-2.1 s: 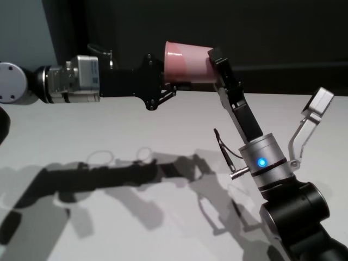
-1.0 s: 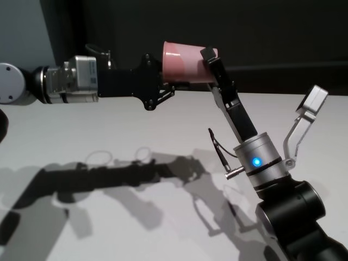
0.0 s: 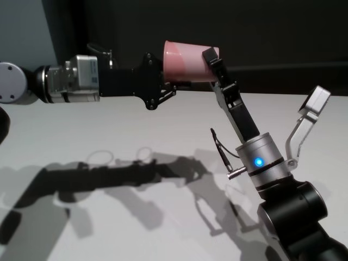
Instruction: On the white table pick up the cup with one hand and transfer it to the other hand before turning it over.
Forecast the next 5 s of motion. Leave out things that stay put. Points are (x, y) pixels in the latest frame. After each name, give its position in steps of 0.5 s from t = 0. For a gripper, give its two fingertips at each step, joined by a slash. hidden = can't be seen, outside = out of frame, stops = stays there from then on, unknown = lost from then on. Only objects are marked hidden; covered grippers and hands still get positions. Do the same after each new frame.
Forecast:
robot's left gripper: (192, 78)/(192, 81) (192, 77)/(192, 82) (194, 72)/(194, 87) (195, 64)/(196, 96) (194, 58)/(195, 101) (192, 58)/(193, 103) (182, 63)/(184, 107) (162, 59)/(169, 103) (138, 50)/(152, 91) (108, 39)/(130, 76) (83, 47)/(112, 76)

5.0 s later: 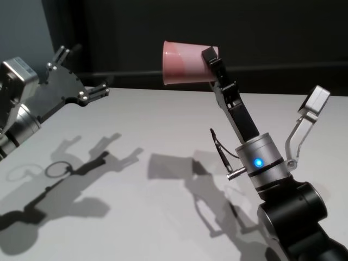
pink plastic cup: (189, 64) (189, 64) (188, 64) (188, 64) (189, 64) (190, 65) (200, 69) (220, 71) (228, 69) (223, 76) (217, 91)
robot's left gripper: (83, 47)/(112, 76) (80, 70)/(109, 94) (81, 95)/(109, 116) (82, 109)/(109, 129) (83, 113)/(110, 133) stops
robot's right gripper: (207, 51)/(206, 63) (207, 51)/(206, 63) (207, 51)/(206, 63) (207, 51)/(206, 63) (207, 51)/(206, 63) (207, 52)/(206, 64) (218, 58)/(219, 71) (238, 59)/(241, 71) (238, 55)/(248, 66) (222, 59)/(241, 64) (209, 73)/(232, 72)

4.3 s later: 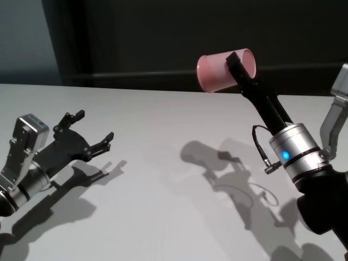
pink plastic cup: (226, 70) (220, 85) (214, 100) (208, 115) (204, 132) (200, 148) (200, 153) (201, 156) stops
robot's right gripper: (230, 56)/(245, 63) (213, 67)/(235, 67) (205, 85)/(229, 81) (197, 105)/(221, 98) (189, 124)/(212, 116) (187, 138)/(208, 129) (187, 144)/(209, 136) (187, 146)/(209, 138) (185, 147)/(211, 137) (184, 147)/(213, 136) (185, 145)/(214, 134)

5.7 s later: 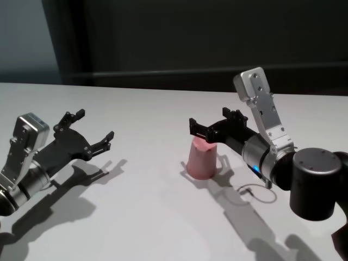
robot's right gripper: (191, 120)/(222, 110) (204, 98)/(236, 89) (225, 93)/(258, 85) (235, 107)/(266, 97) (237, 126)/(267, 116) (237, 141)/(267, 131) (236, 145)/(265, 136) stops

